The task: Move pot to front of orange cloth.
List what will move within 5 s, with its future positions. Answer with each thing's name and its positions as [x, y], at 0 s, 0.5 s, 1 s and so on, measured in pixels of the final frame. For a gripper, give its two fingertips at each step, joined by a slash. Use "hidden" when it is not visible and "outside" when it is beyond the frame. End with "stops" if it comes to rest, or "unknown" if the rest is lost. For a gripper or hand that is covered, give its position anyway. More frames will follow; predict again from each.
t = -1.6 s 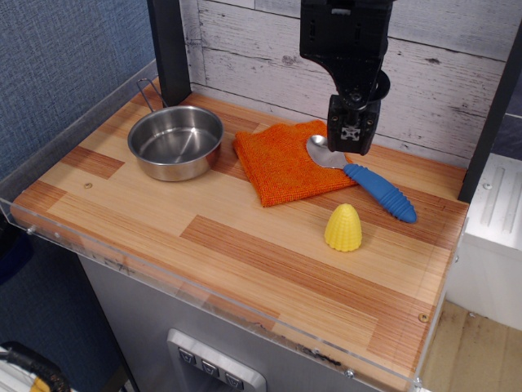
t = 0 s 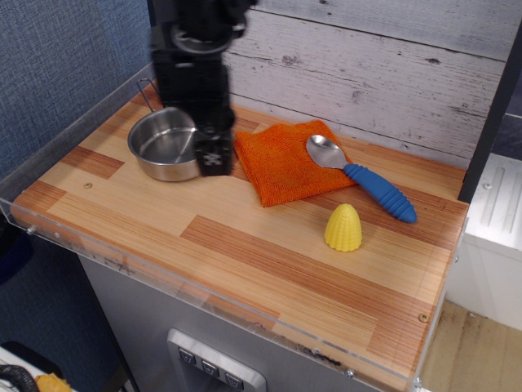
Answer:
steel pot with wire handle: [175, 141] [175, 141] [175, 141] [175, 141] [175, 140] [160, 138] [179, 131] [206, 130] [235, 154] [240, 184] [243, 218]
black robot gripper: [208, 175]/[214, 149] [186, 177]/[192, 151] [164, 179]/[170, 152] [168, 183]/[174, 156] [170, 184]/[174, 160] [170, 175]/[171, 165] [187, 166]/[188, 156] [212, 164]/[213, 155] [240, 193]/[241, 183] [243, 231]/[243, 219] [243, 268]/[244, 256]

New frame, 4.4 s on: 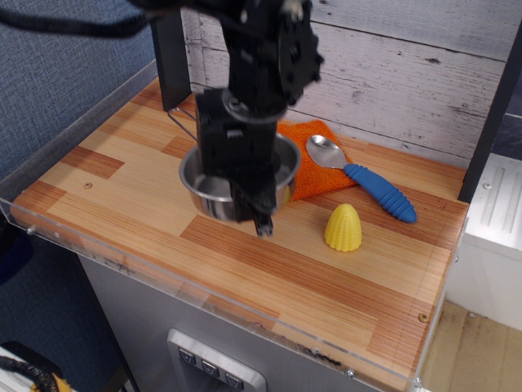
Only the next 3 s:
steel pot with wire handle: [239, 175] [243, 215] [245, 229] stops
black robot gripper: [243, 220]/[243, 209] [243, 265]/[244, 253] [244, 279]/[245, 267] [246, 287]/[247, 261] [246, 301]/[249, 252] [254, 267]/[254, 223] [266, 226]/[264, 188]

